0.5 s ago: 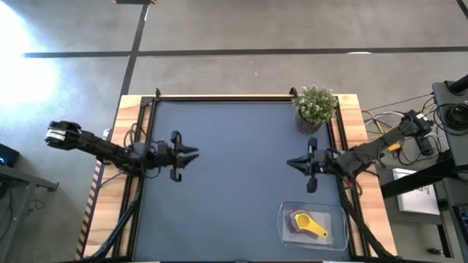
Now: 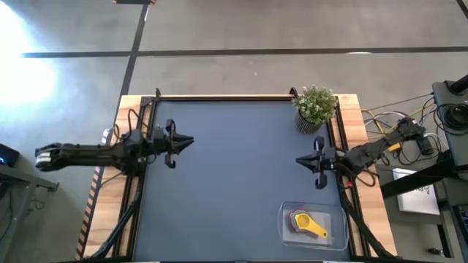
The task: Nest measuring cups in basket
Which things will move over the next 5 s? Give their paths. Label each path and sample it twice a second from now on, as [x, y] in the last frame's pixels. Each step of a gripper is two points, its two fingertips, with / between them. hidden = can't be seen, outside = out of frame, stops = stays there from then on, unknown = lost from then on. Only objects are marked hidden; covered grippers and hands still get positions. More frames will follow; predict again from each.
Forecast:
robot's left gripper: [194, 139]/[194, 141] [189, 140]/[189, 140] [188, 145]/[188, 145] stops

